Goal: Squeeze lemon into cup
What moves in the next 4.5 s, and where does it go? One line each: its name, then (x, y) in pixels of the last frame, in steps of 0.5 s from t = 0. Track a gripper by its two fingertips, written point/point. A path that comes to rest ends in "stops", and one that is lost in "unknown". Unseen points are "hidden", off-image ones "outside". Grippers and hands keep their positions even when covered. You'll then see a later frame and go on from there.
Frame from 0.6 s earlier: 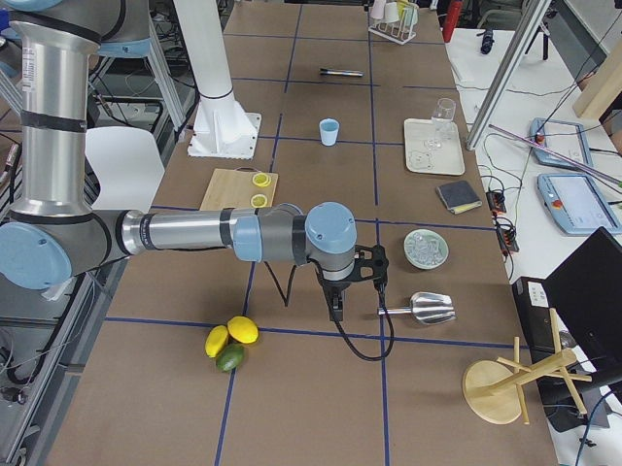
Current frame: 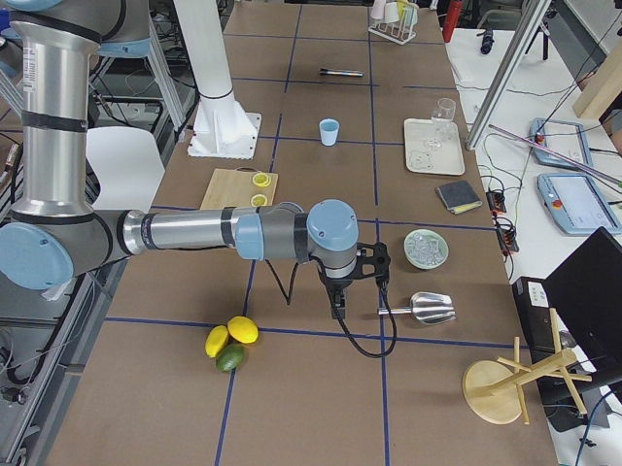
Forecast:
robot's right gripper: (338, 275)/(339, 310) (337, 276)/(339, 311) (334, 279)/(335, 314) (333, 281)/(333, 316) (332, 284)/(331, 319) stops

